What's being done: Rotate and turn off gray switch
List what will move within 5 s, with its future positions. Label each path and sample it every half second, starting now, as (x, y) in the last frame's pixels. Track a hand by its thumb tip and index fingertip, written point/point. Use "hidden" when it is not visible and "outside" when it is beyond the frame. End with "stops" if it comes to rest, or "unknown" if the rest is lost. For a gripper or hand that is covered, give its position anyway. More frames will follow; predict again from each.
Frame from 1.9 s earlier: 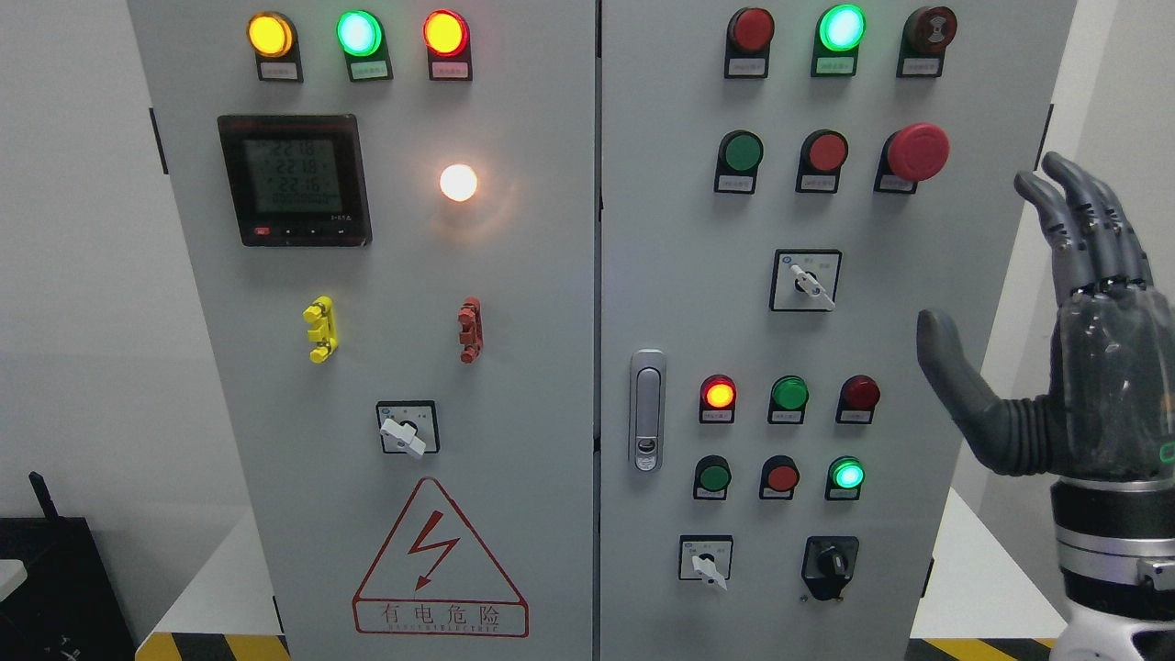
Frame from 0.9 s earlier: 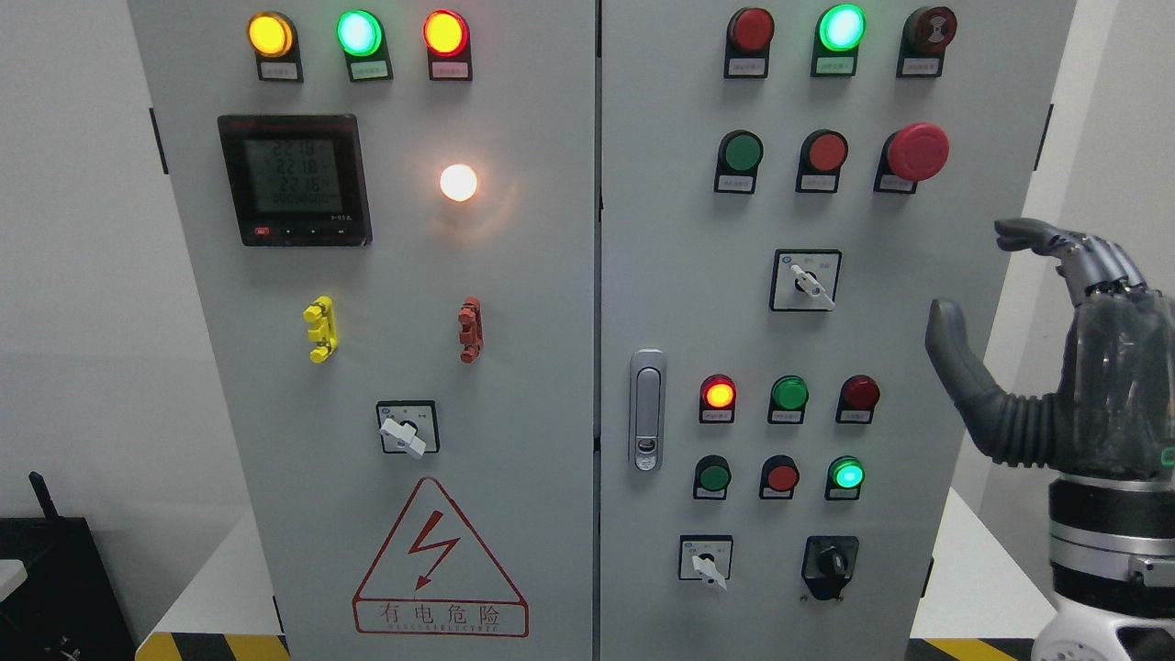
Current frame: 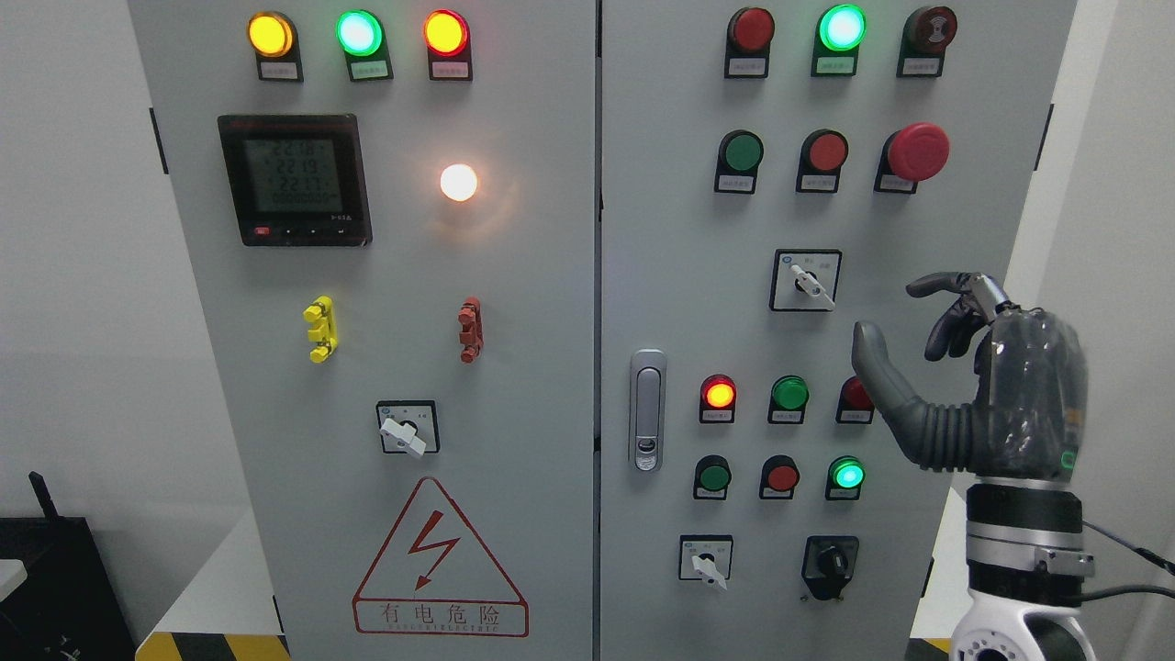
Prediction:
gray robot hand: (865, 327)/(911, 288) (837, 325)/(885, 296) (817, 318)/(870, 290) (809, 310)/(862, 290) (802, 302)/(853, 290) (797, 299)/(848, 290) (795, 298)/(845, 290) (790, 297)/(840, 290) (784, 295)/(834, 290) stops

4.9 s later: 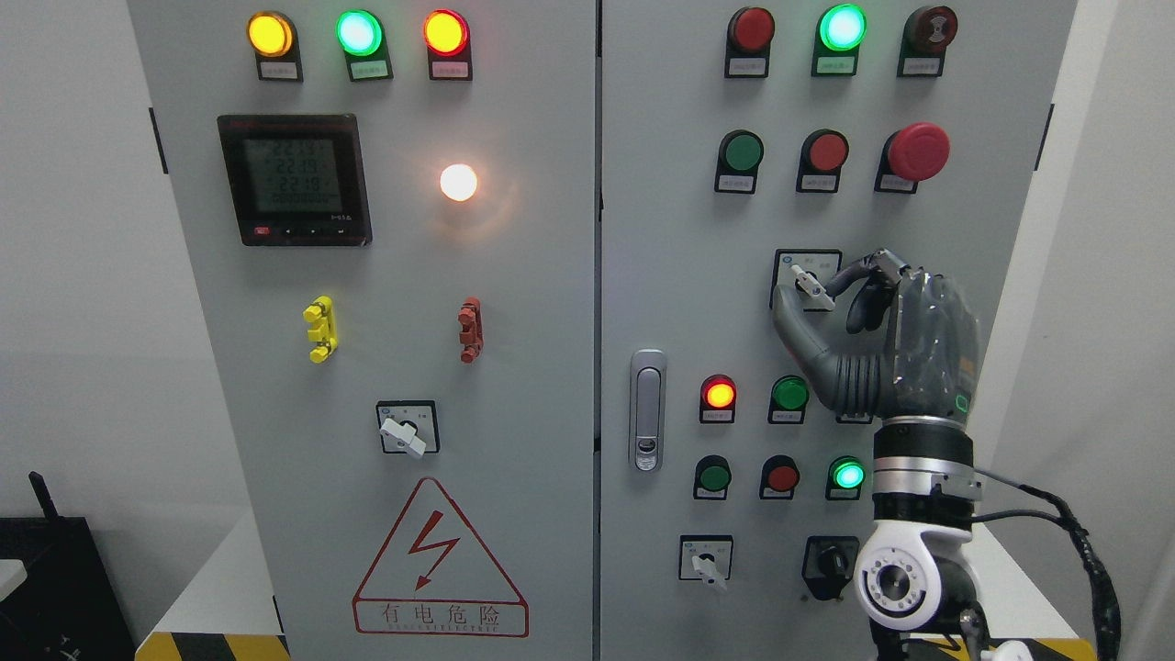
gray robot hand: (782, 288)/(826, 288) (784, 286)/(826, 288) (786, 284)/(825, 289) (787, 283)/(824, 289) (788, 282)/(822, 290) (788, 281)/(821, 290) (789, 279)/(821, 290) (789, 279)/(819, 290) (789, 278)/(818, 297) (790, 276)/(816, 304) (792, 272)/(817, 310)

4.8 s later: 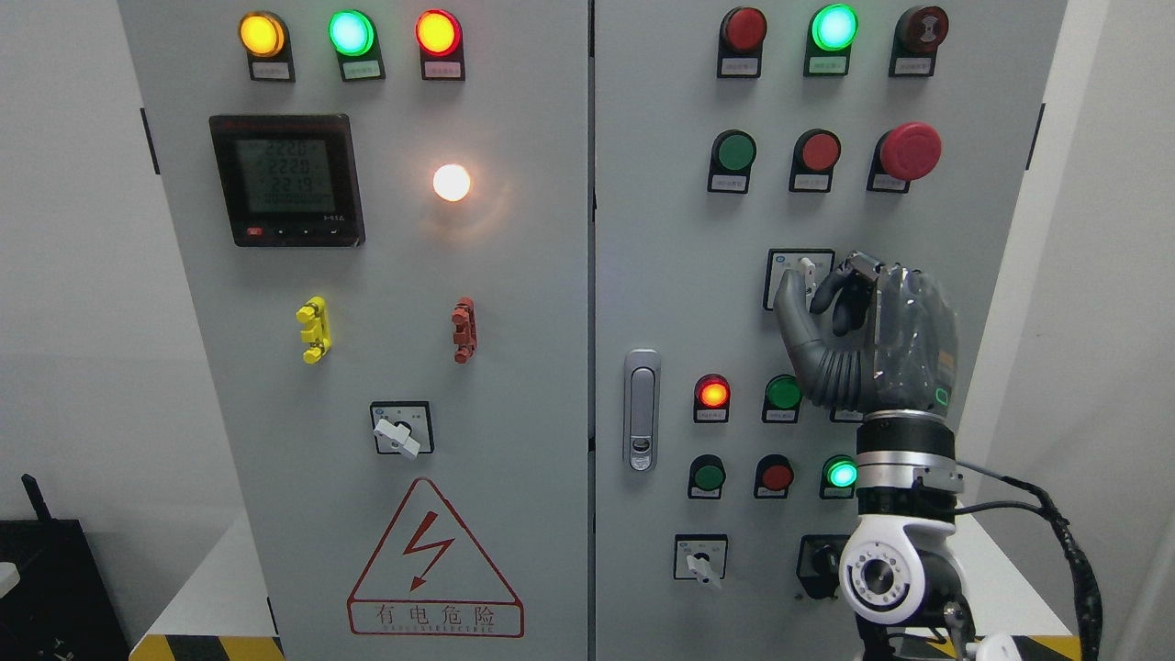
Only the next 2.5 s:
gray robot hand: (791, 274)/(815, 307) (793, 270)/(819, 316) (793, 267)/(819, 309) (789, 264)/(817, 294) (806, 281)/(828, 307) (811, 398)/(848, 318)

